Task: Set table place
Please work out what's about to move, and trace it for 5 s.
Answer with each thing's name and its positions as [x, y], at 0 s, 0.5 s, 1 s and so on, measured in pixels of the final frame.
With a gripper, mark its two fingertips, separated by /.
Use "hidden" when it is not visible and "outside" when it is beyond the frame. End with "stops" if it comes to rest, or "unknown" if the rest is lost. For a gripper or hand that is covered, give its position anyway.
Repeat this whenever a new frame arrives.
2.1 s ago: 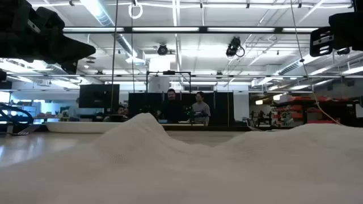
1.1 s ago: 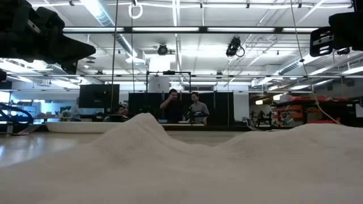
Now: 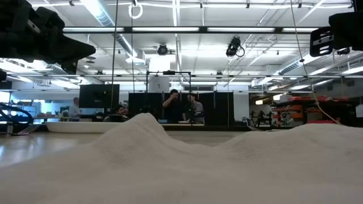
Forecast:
robot's right gripper: [335, 20]/[331, 21] [335, 20]/[331, 21] [335, 20]/[331, 21] [339, 10]/[335, 12] outside/[337, 0] [343, 7]/[342, 7] outside outside outside outside outside

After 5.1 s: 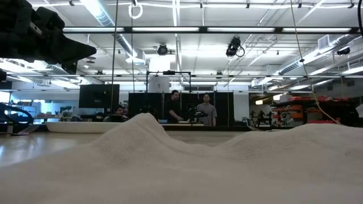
teal bowl: hidden hidden hidden hidden hidden hidden hidden [216, 31] [209, 37] [201, 44] [203, 45]
robot's left gripper: [95, 52]/[95, 52] [95, 53]/[95, 52] [95, 53]/[95, 52] [95, 52]/[95, 52] [95, 52]/[95, 52] [95, 52]/[95, 51] [96, 51]/[95, 50] [100, 51]/[100, 50] [114, 44]/[114, 44] [148, 40]/[148, 40] [170, 33]/[172, 34]
robot's right gripper: outside outside outside outside outside outside [264, 40]/[263, 40] [229, 21]/[229, 21] [218, 28]/[219, 28] [216, 33]/[216, 33] [217, 33]/[217, 33]

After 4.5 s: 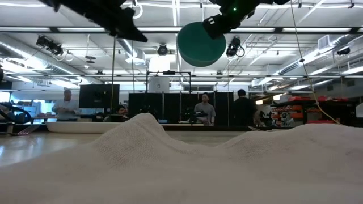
teal bowl: [201, 44] [203, 45] [202, 45] [202, 45] [200, 46] [198, 47] [195, 48] [187, 43] [158, 51] [138, 69] [122, 88]
robot's left gripper: [148, 40]/[148, 40] [170, 33]/[172, 34] [175, 29]/[181, 29] [175, 39]/[181, 38] [178, 44]/[183, 44] [179, 45]/[180, 45] [178, 47]/[179, 47] [171, 41]/[172, 41] [146, 45]/[146, 45] [110, 73]/[111, 73] [86, 96]/[87, 96]
robot's right gripper: [216, 33]/[216, 33] [217, 33]/[217, 33] [217, 33]/[217, 33] [215, 33]/[215, 33] [214, 33]/[214, 33] [213, 33]/[214, 33] [209, 34]/[213, 30] [213, 17]/[221, 13] outside outside outside

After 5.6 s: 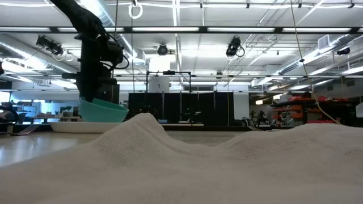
robot's left gripper: [87, 104]/[88, 105] [86, 104]/[89, 105] [86, 97]/[89, 98] [72, 78]/[76, 79] [40, 82]/[44, 83] [15, 109]/[19, 110] [31, 107]/[32, 107] [25, 113]/[25, 113] outside outside outside
robot's right gripper: outside outside outside outside outside outside outside outside outside [221, 3]/[226, 4] [221, 3]/[226, 5]

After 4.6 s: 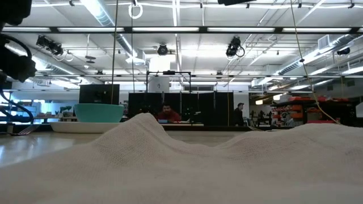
metal fork: [18, 132] [18, 130] [11, 127] [11, 129] [12, 133] [12, 133] [12, 133] [13, 133] [18, 134] [22, 134] [25, 132]

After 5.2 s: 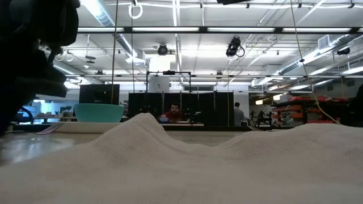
metal fork: [27, 131] [66, 114] [124, 111] [144, 119] hidden hidden hidden hidden hidden hidden hidden
robot's left gripper: outside [48, 115]/[49, 115] [123, 110]/[123, 110] [157, 118]/[157, 118] [154, 128]/[155, 127] [155, 131]/[157, 131] [156, 128]/[159, 128] [167, 87]/[170, 86] [176, 41]/[177, 40] [177, 27]/[178, 25] [178, 21]/[178, 20]
robot's right gripper: [220, 2]/[225, 4] [220, 2]/[225, 4] [221, 0]/[226, 2] outside/[228, 0] outside/[228, 0] outside/[228, 0] outside/[229, 0] [244, 13]/[248, 17] [262, 64]/[267, 64] [278, 97]/[283, 97] [281, 119]/[284, 117]

